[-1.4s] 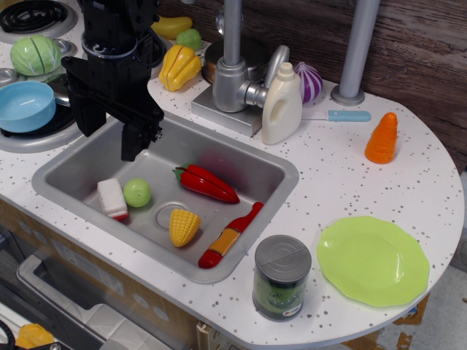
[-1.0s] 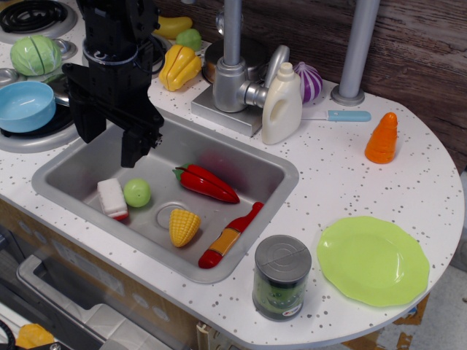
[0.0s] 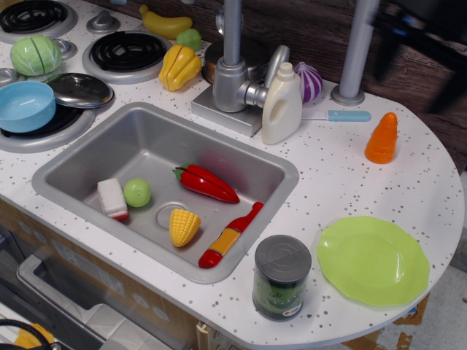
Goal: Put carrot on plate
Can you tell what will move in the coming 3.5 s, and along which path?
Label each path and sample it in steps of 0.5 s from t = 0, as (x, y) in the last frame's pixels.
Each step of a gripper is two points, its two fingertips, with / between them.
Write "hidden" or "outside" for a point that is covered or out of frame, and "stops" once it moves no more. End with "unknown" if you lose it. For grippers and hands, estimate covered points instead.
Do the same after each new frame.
orange toy carrot: (382, 139) (382, 139) (382, 139) (378, 138) (372, 136) (367, 134) (366, 135) (348, 174)
black robot gripper: (379, 80)/(432, 112) (392, 87)/(438, 113) (394, 96)/(435, 117) (380, 107)/(416, 126) (367, 118)/(399, 135) (355, 129)/(381, 143) (350, 133)/(382, 148) (330, 173)/(367, 189)

